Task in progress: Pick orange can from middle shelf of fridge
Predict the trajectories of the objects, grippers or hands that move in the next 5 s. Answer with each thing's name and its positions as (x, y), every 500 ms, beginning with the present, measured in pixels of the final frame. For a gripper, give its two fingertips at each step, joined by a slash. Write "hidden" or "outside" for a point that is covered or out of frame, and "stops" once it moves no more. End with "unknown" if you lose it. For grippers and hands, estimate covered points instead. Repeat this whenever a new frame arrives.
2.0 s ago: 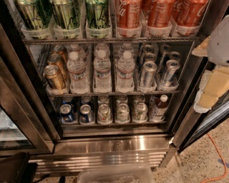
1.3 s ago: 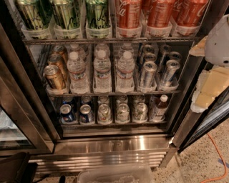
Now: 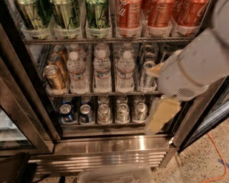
robot gripper with yellow fingers: (147, 71)/(148, 133) (124, 76)/(124, 139) (100, 81)/(100, 145) (82, 86)/(80, 149) (77, 91)/(70, 150) (75, 85)/(61, 139) (69, 76)/(50, 127) (69, 75)/(48, 126) (67, 76)/(44, 127) (49, 89)/(21, 141) (36, 98)/(4, 152)

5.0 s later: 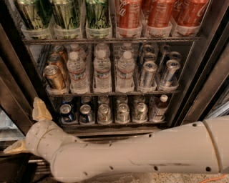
robot gripper with yellow fingers: (36, 98)/(4, 152) (46, 93)/(9, 140) (56, 90)/(15, 129) (66, 87)/(21, 119) (77, 84)/(28, 109) (75, 85)/(27, 106) (74, 87)/(26, 104) (72, 86)/(26, 101) (67, 85)/(31, 97) (65, 84)/(36, 94) (65, 82)/(38, 91)

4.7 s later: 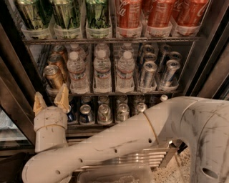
robot gripper with yellow fingers: (65, 84)/(38, 93) (65, 81)/(38, 90) (65, 79)/(39, 87) (64, 77)/(40, 85) (63, 74)/(42, 81) (64, 72)/(42, 79) (64, 70)/(43, 78) (65, 70)/(43, 78) (65, 71)/(44, 78) stops

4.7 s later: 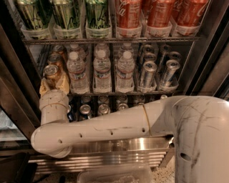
orange can: (54, 77) (53, 76) (53, 76) (52, 75) (52, 71) (53, 72) (57, 80) (75, 82) (92, 81) (103, 81) (100, 87)
orange can: (58, 66) (58, 66) (58, 66) (58, 66) (58, 66) (58, 66) (57, 66) (56, 74) (55, 77) stops
orange can: (61, 56) (61, 56) (61, 56) (61, 56) (61, 56) (61, 57) (61, 57) (59, 62) (58, 65) stops
robot gripper with yellow fingers: (64, 71)/(44, 79) (63, 71)/(43, 78) (63, 71)/(43, 78) (63, 70)/(42, 77) (63, 66)/(41, 74) (64, 66)/(42, 74) (69, 75)/(46, 83) (86, 77)/(63, 85) (103, 76)/(81, 86) (113, 76)/(92, 88) (110, 82)/(89, 94)

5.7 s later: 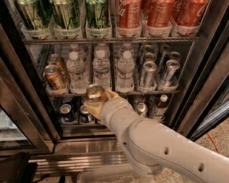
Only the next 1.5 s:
orange can: (96, 96) (98, 104) (100, 105) (101, 104)
robot gripper with yellow fingers: (107, 91)/(84, 103) (108, 98)/(87, 114) (109, 97)/(89, 116) (111, 95)/(91, 116)

